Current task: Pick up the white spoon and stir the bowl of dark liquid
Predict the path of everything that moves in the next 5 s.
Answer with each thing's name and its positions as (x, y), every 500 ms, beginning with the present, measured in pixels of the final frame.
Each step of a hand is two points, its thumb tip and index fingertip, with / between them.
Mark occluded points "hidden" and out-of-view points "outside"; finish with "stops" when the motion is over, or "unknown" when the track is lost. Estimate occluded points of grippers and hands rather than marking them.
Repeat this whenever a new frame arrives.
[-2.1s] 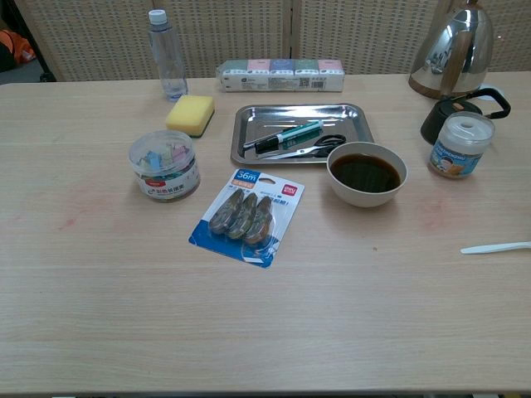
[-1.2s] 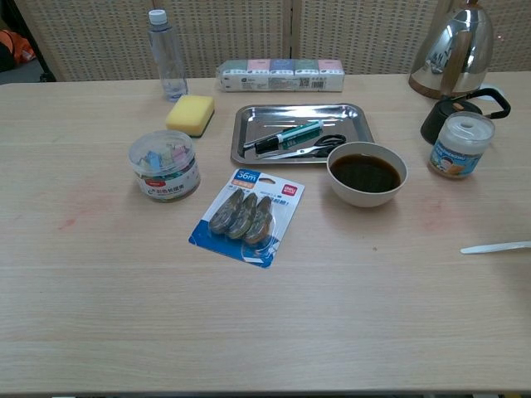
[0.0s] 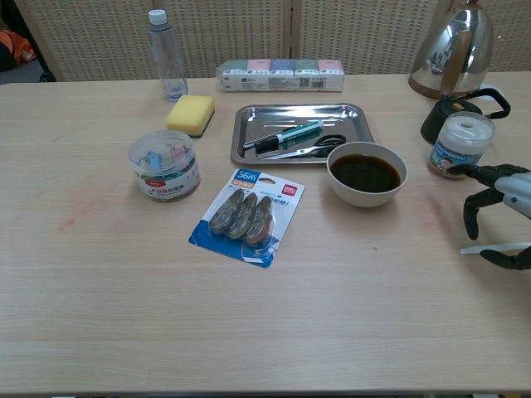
white plastic spoon: (512, 246) (512, 246) (512, 246) (511, 245) (508, 238) (486, 220) (416, 161) (356, 134) (340, 144) (354, 158) (364, 168)
right robot hand: (481, 253)/(474, 238) (480, 251)/(472, 237) (478, 253)/(470, 240) (482, 256)/(476, 243) (479, 252)/(473, 244) (462, 230)/(455, 221) (397, 154)/(393, 142) (336, 117)/(335, 107) (317, 126)/(316, 118) (334, 143)/(333, 135) (349, 157)/(346, 149)

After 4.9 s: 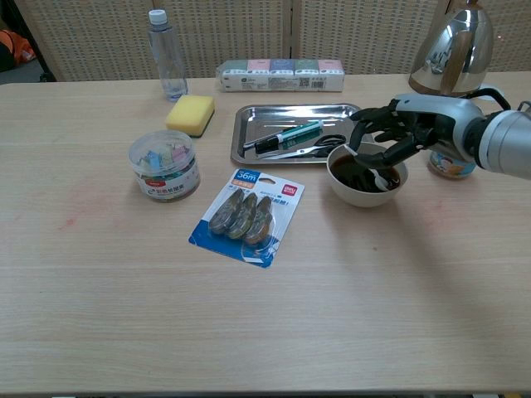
white plastic spoon: (370, 169) (340, 164) (359, 152) (348, 163) (358, 145) (372, 159) (345, 161) (371, 159) (362, 159) (356, 154) (376, 161)
right robot hand: (355, 158)/(353, 150) (324, 152)/(322, 143) (340, 136)/(339, 129) (330, 148)/(329, 140) (337, 128)/(337, 120) (355, 145)/(353, 137) (330, 147)/(328, 139) (356, 145)/(354, 137) (348, 144)/(346, 136) (342, 138)/(341, 130) (366, 148)/(365, 139)

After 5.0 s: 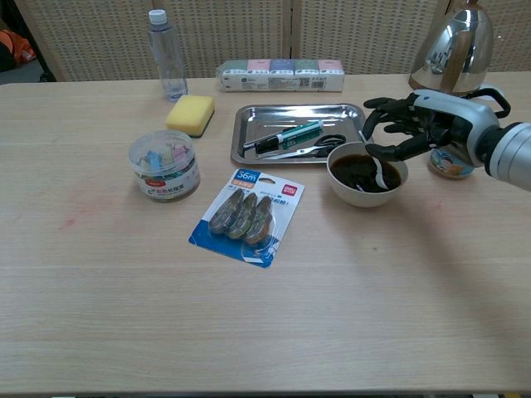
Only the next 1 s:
white plastic spoon: (376, 161) (365, 151) (358, 182)
right robot hand: (366, 148)/(365, 139) (351, 133)/(351, 125) (362, 163)/(352, 109)

